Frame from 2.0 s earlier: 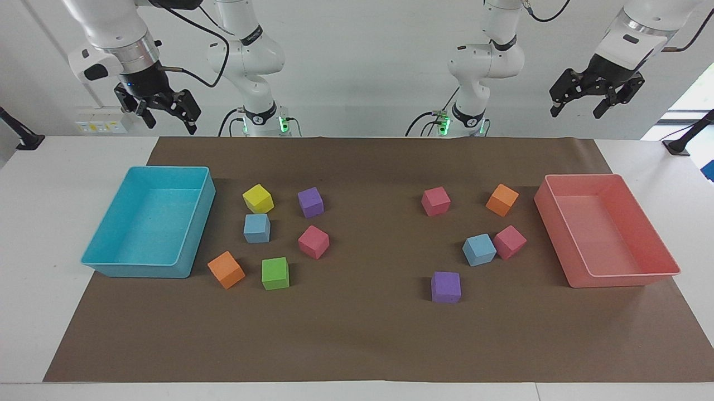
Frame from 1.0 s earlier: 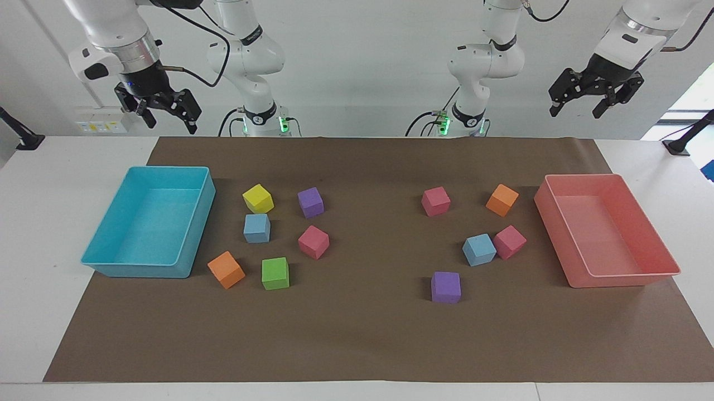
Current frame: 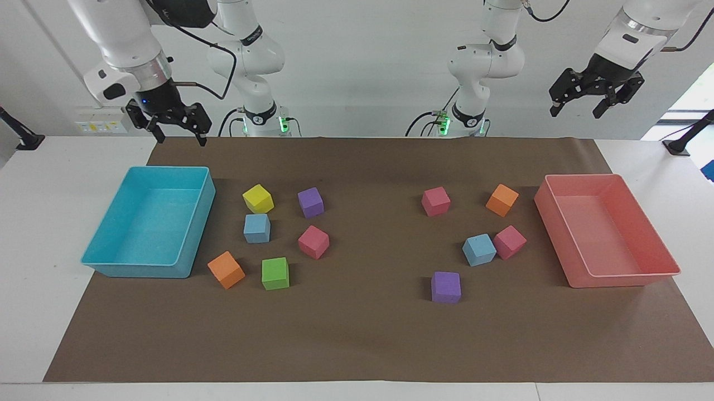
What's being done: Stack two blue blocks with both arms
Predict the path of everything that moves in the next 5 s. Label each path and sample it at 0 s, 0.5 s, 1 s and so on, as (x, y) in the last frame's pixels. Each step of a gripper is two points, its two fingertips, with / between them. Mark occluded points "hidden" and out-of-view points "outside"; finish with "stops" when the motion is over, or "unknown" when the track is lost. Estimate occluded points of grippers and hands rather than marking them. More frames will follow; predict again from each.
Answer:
blue block: (257, 228) (257, 228) (257, 228) (257, 228) (257, 228) (257, 228) (257, 229) (256, 227) (259, 217) (282, 210) (318, 207)
robot's right gripper: (161, 136)/(200, 140) (193, 181)/(230, 181) (215, 212)/(249, 211) (232, 224)/(264, 223) (237, 233)/(268, 231) (242, 234)/(272, 231) (243, 233)/(269, 230) (246, 232)/(265, 230) (254, 213)/(274, 213) (280, 209)/(300, 209) (312, 206)/(332, 204)

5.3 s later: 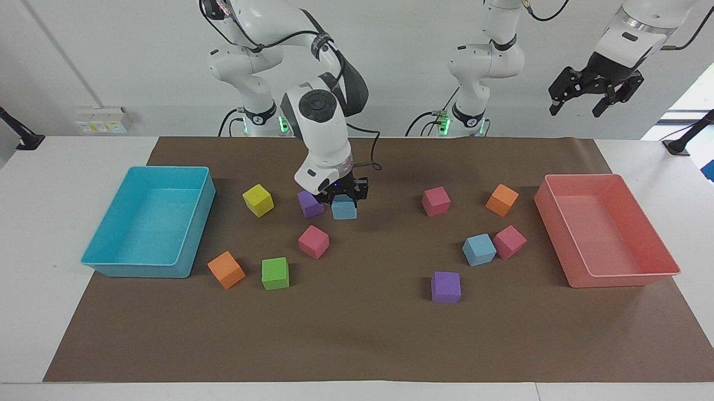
blue block: (345, 206) (363, 212) (380, 219) stops
robot's left gripper: (556, 112)/(596, 113) (556, 112)/(596, 113) (557, 112)/(597, 113) (556, 112)/(597, 113) (556, 112)/(596, 113) (556, 111)/(596, 112) (555, 111)/(595, 112) (555, 111)/(595, 112) (551, 117)/(591, 117) (511, 163)/(548, 162) (496, 190)/(530, 189)
robot's right gripper: (332, 209)/(352, 207) (364, 217)/(383, 216) (369, 224)/(387, 222) (368, 226)/(387, 225) (368, 230)/(386, 229) (369, 230)/(387, 229) (367, 228)/(396, 225) (358, 227)/(390, 225) (326, 227)/(359, 228) (307, 233)/(335, 230) (332, 227)/(334, 227)

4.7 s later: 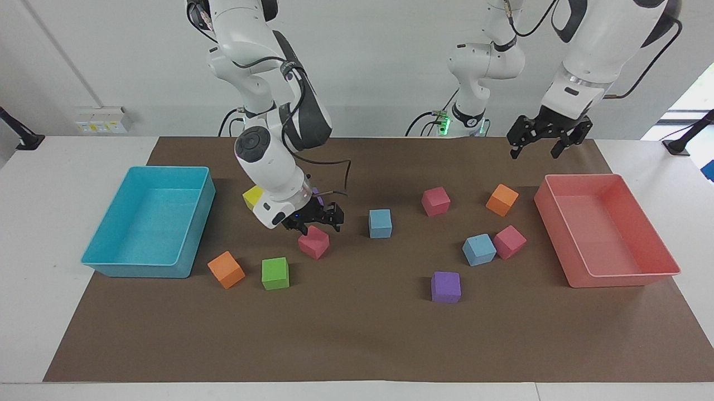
blue block: (479, 250) (479, 250) (479, 250) (479, 250) (479, 250) (479, 250) (479, 250) (476, 250) (471, 245) (462, 230) (433, 212)
robot's left gripper: (503, 174)/(540, 173) (491, 197)/(524, 195) (470, 232)/(502, 228) (471, 245)/(501, 240) (472, 252)/(501, 246) (469, 254)/(498, 247) (469, 254)/(494, 248) (472, 253)/(489, 250) (466, 249)/(484, 247) (453, 226)/(472, 225) (418, 207)/(437, 206)
robot's right gripper: (316, 231)/(335, 229) (336, 225)/(336, 225) (346, 223)/(346, 223) (349, 229)/(349, 229) (353, 232)/(353, 232) (354, 232)/(355, 232) (356, 230)/(356, 230) stops

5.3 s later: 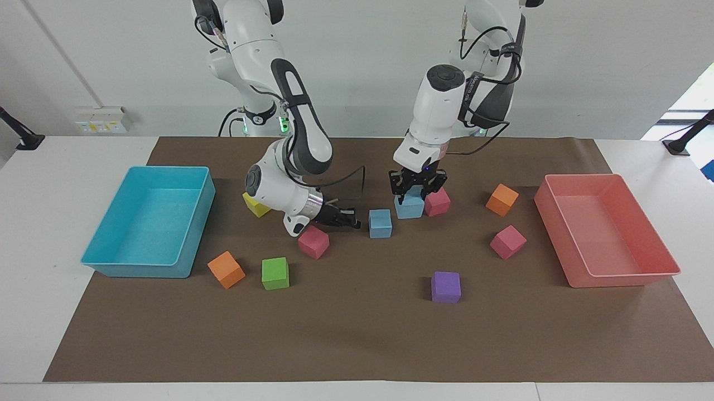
blue block: (409, 203) (389, 208) (381, 210) stops
robot's left gripper: (403, 203)/(422, 202) (377, 210)/(396, 208) (373, 212)/(390, 211) stops

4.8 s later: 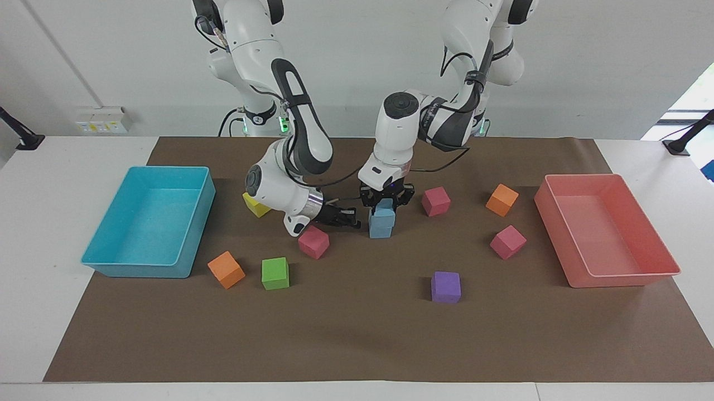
robot's left gripper: (374, 214)/(392, 213) (374, 214)/(392, 213) (371, 213)/(389, 213) (371, 213)/(389, 213) (372, 213)/(390, 213) (373, 213)/(391, 214) (367, 211)/(398, 211) (366, 209)/(398, 209) (393, 192)/(426, 193) (461, 176)/(497, 177) (533, 144)/(572, 147)

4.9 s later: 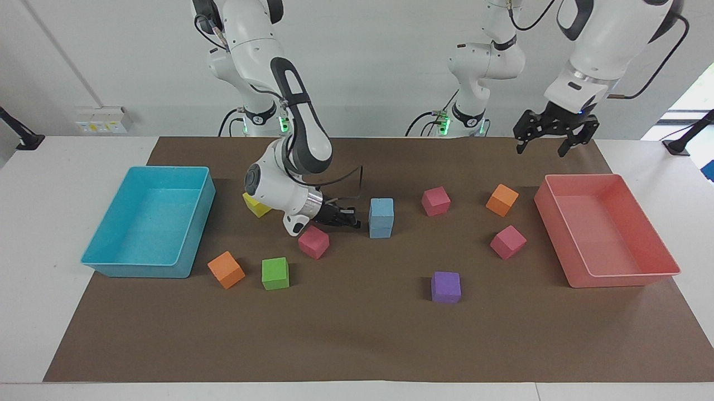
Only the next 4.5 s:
robot's left gripper: (518, 153)/(557, 156) (551, 126)/(591, 128) stops
robot's right gripper: (358, 227)/(358, 227) (350, 227)/(363, 224) (334, 226)/(357, 220) (301, 220)/(328, 214) (258, 218)/(290, 214) (205, 196)/(241, 195) (169, 151)/(206, 153) (158, 128)/(195, 132) stops

